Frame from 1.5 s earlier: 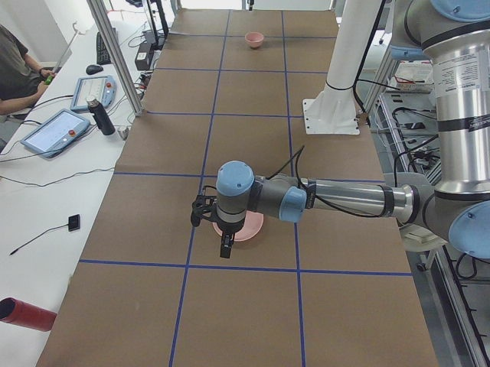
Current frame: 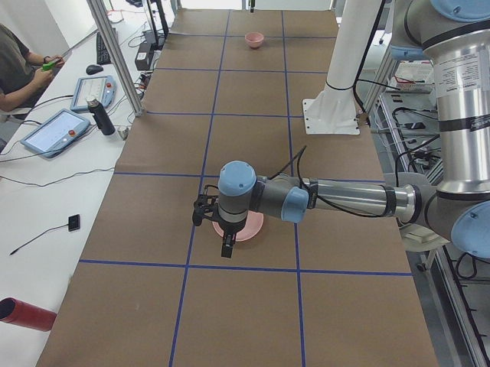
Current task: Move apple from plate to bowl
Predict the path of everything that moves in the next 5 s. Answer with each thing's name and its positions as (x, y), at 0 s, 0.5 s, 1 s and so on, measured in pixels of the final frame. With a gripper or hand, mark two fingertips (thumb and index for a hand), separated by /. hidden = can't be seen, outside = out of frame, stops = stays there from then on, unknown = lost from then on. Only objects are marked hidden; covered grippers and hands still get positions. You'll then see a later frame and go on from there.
small pink bowl: (254, 40) (254, 40) (254, 40) (254, 40) (254, 40) (253, 38) (248, 40) (234, 62) (221, 84) (210, 102) (212, 105)
hand on the right: (59, 59)/(64, 62) (57, 62)/(62, 65) (56, 65)/(60, 69) (55, 67)/(58, 71) stops
robot's right gripper: (250, 12)/(249, 5) (250, 15)/(248, 9) (249, 24)/(246, 19) (252, 34)/(249, 29) (254, 37)/(252, 33) (252, 35)/(252, 35) (242, 30)/(242, 30) (225, 53)/(226, 53) (215, 85)/(215, 85) (217, 100)/(217, 100) (219, 103)/(219, 103)

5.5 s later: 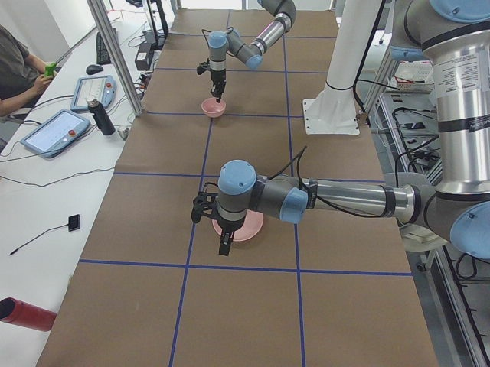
red and yellow apple: hidden hidden hidden (238, 206) (238, 206) (238, 206) (238, 206) (238, 206) (237, 202) (233, 189) (228, 170)
robot's left gripper: (225, 251)/(231, 226) (225, 250)/(231, 225) (226, 222)/(233, 200) (229, 214)/(234, 193) (234, 212)/(239, 193) (236, 212)/(241, 194) (234, 213)/(239, 196) (235, 215)/(240, 198) (236, 214)/(240, 199) (236, 201)/(238, 184) (222, 164)/(224, 148)
robot's right gripper: (218, 102)/(219, 102) (217, 102)/(219, 101) (215, 86)/(222, 81) (222, 60)/(228, 56) (233, 51)/(237, 46) stops

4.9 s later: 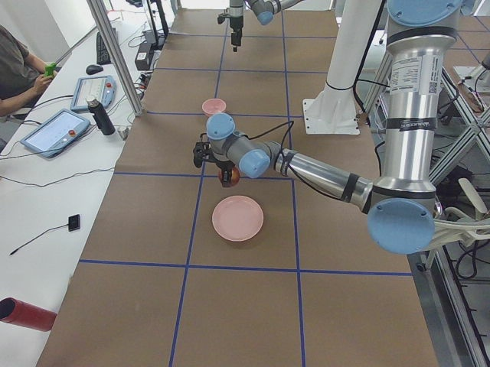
red and yellow apple: (229, 177) (224, 123) (219, 100) (212, 95) (216, 101) (215, 103) stops
robot's left gripper: (222, 169)/(224, 153) (224, 120)/(223, 108) (218, 90)/(217, 81) (212, 99)/(212, 90) (216, 104)/(216, 96) (216, 107)/(215, 98) (215, 109)/(214, 100) (215, 110)/(214, 100) (215, 109)/(214, 98) (224, 114)/(224, 101) (225, 144)/(230, 129)
robot's right gripper: (234, 51)/(238, 46) (234, 52)/(237, 46) (233, 52)/(237, 47) (233, 52)/(237, 47) (233, 53)/(237, 47) (234, 53)/(237, 47) (234, 53)/(237, 47) (234, 53)/(237, 47) (234, 53)/(237, 47) (234, 51)/(237, 45) (235, 33)/(237, 27)

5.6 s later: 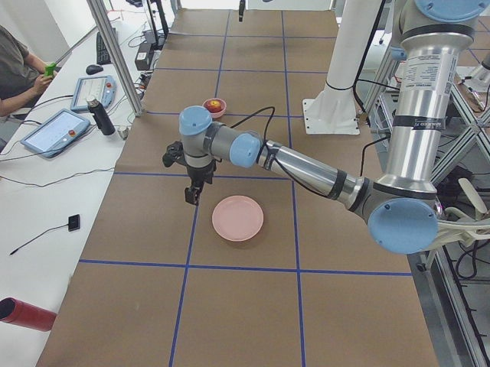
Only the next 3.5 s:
robot's left gripper: (197, 204)/(209, 185) (196, 237)/(208, 214) (205, 237)/(213, 213) (201, 233)/(210, 209) (199, 248)/(208, 224) (199, 252)/(208, 228) (206, 258)/(214, 233) (228, 256)/(234, 230)
robot's right gripper: (239, 21)/(240, 16) (241, 20)/(242, 15) (242, 16)/(242, 11) (243, 8)/(241, 2) stops

